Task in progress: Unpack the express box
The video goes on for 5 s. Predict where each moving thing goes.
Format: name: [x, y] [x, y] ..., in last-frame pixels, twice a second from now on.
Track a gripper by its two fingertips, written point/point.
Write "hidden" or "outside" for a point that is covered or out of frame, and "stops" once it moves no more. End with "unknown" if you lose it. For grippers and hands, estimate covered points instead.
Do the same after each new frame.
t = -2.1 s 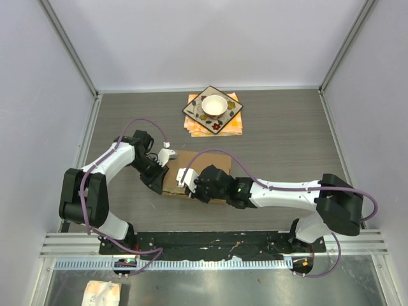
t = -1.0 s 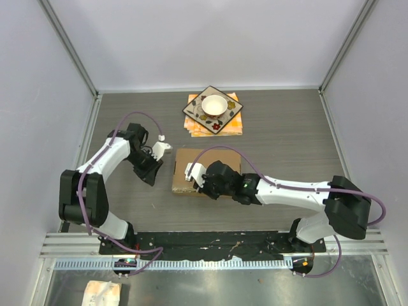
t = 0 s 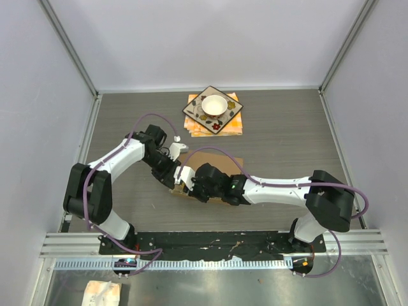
brown cardboard box: [207, 178] [208, 181] [209, 182] [208, 183] [205, 182] [198, 180] [193, 179] [190, 182] [187, 186] [189, 186] [192, 186]
robot's left gripper: [171, 184]/[174, 188] [172, 187]/[172, 188] [171, 187]/[171, 187] [171, 186]/[171, 187] [165, 183]/[165, 183] [159, 180]/[159, 180] [147, 177]/[151, 180] [155, 181]/[161, 186] [154, 187]/[160, 192] [152, 193]/[156, 199] [145, 209]/[148, 214]
robot's right gripper: [190, 194]/[191, 191] [190, 196]/[191, 192] [201, 198]/[202, 194] [205, 199]/[206, 196] [203, 201]/[204, 198] [207, 206]/[209, 203] [198, 212]/[199, 208] [188, 213]/[190, 210] [175, 217]/[177, 214] [174, 219]/[177, 216] [180, 218]/[182, 215]

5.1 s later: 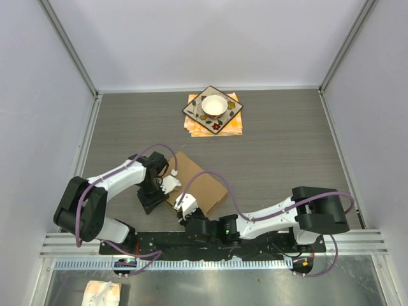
brown cardboard box: [193, 185] [195, 186] [196, 187] [196, 187] [196, 187] [196, 187] [194, 189] [193, 193] [193, 196] stops
yellow utility knife: hidden hidden [186, 189] [255, 149] [248, 163] hidden [251, 148] stops
robot's left gripper: [146, 208]/[149, 213] [157, 180]/[161, 186] [162, 187]/[165, 193] [158, 188]/[161, 193] [152, 186]/[156, 191] [157, 187]/[161, 191] [148, 199]/[151, 202] [167, 179]/[169, 182] [160, 165]/[171, 178] [163, 177]/[174, 188] [162, 181]/[173, 191]
robot's right gripper: [181, 217]/[184, 214] [188, 214]/[191, 212] [181, 191]/[184, 188] [250, 149]/[254, 150] [241, 157]/[260, 162] [208, 169]/[224, 165] [210, 179]/[217, 177] [219, 204]/[219, 204] [207, 185]/[212, 183] [201, 187]/[202, 186] [202, 190]/[203, 190]

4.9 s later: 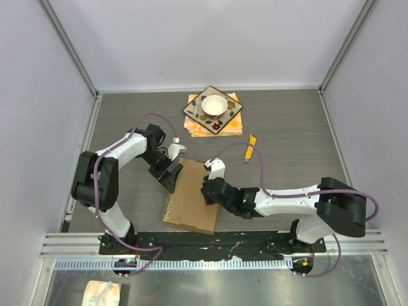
brown cardboard box: [193, 196] [191, 196] [191, 196] [191, 196] [191, 196] [192, 197] [195, 197] [190, 196] [186, 187] [182, 164] [182, 162]
robot's left gripper: [163, 181]/[173, 191] [154, 183]/[164, 192] [156, 178]/[166, 187] [158, 181]/[168, 189] [159, 181]/[170, 190] [162, 183]/[172, 194] [170, 196]/[173, 198] [170, 196]/[171, 196] [162, 189]/[162, 189] [175, 141]/[175, 141] [159, 148]/[168, 163]
robot's right gripper: [202, 190]/[203, 190] [201, 190]/[202, 190] [201, 191]/[202, 191] [201, 191]/[202, 191] [202, 191]/[202, 191] [202, 191]/[203, 191] [202, 191]/[203, 191] [203, 191]/[203, 191] [206, 192]/[206, 192] [214, 187]/[218, 186] [211, 173]/[225, 168]

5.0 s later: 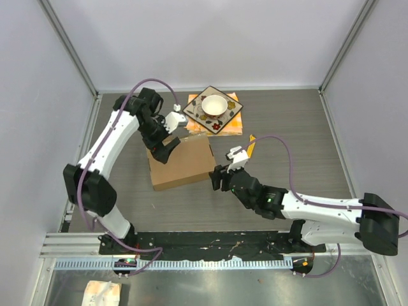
brown cardboard box: [182, 162] [184, 167] [186, 173] [190, 179] [197, 185] [197, 186] [197, 183] [197, 177] [189, 159] [189, 168] [189, 173]
robot's left gripper: [157, 146]/[166, 162] [150, 132]/[162, 144] [156, 136]/[166, 145] [171, 166]/[172, 179] [167, 179]/[174, 188] [168, 185]/[174, 191] [176, 193]/[176, 193] [171, 168]/[171, 168] [180, 157]/[180, 158] [178, 165]/[178, 165] [178, 167]/[178, 167]
robot's right gripper: [210, 173]/[224, 168] [196, 164]/[200, 163] [187, 165]/[190, 164] [197, 177]/[198, 177] [210, 184]/[211, 184] [211, 185]/[211, 184] [211, 185]/[211, 185] [220, 189]/[220, 188] [221, 180]/[235, 174] [209, 177]/[223, 155] [198, 169]/[208, 147]

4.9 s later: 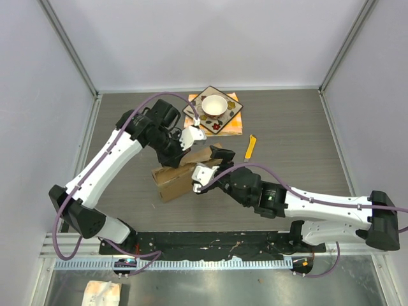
brown cardboard box: [189, 173] [188, 179] [187, 180] [189, 183] [189, 185] [193, 194] [193, 199] [183, 214] [187, 215] [183, 214] [181, 214]
robot's left gripper: [178, 167]/[178, 167] [177, 170]/[177, 170] [176, 173]/[176, 173] [178, 172]/[178, 172] [174, 174]/[174, 198] [170, 183]/[172, 206] [172, 168]/[176, 192] [173, 177]/[175, 201] [179, 196]/[179, 196] [175, 192]/[175, 193] [174, 192]/[173, 193]
robot's right gripper: [199, 169]/[210, 146] [193, 171]/[200, 150] [192, 171]/[199, 151] [199, 165]/[203, 152] [202, 166]/[202, 165] [206, 178]/[206, 176] [210, 184]/[211, 183] [201, 192]/[201, 191] [202, 195]/[203, 194] [200, 198]/[206, 181] [203, 202]/[209, 183]

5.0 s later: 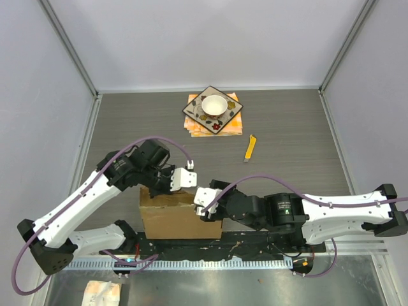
brown cardboard box: [180, 214] [178, 216] [176, 217] [175, 226] [178, 223] [180, 213] [179, 214] [176, 216] [175, 214] [175, 214] [171, 219]
robot's left gripper: [173, 193]/[173, 193] [172, 197]/[172, 198] [168, 200]/[168, 200] [167, 206]/[167, 207] [171, 205]/[171, 206] [187, 190]/[186, 194] [197, 188]/[192, 214] [201, 189]/[196, 215] [198, 186]/[195, 212] [195, 191]/[192, 210] [193, 188]/[190, 209]
robot's right gripper: [204, 202]/[210, 184] [206, 204]/[211, 187] [203, 202]/[208, 188] [203, 206]/[203, 205] [206, 205]/[207, 204] [206, 193]/[206, 192] [204, 197]/[204, 197] [201, 201]/[202, 200] [201, 200]/[201, 199] [200, 200]/[200, 199] [197, 203]/[197, 203]

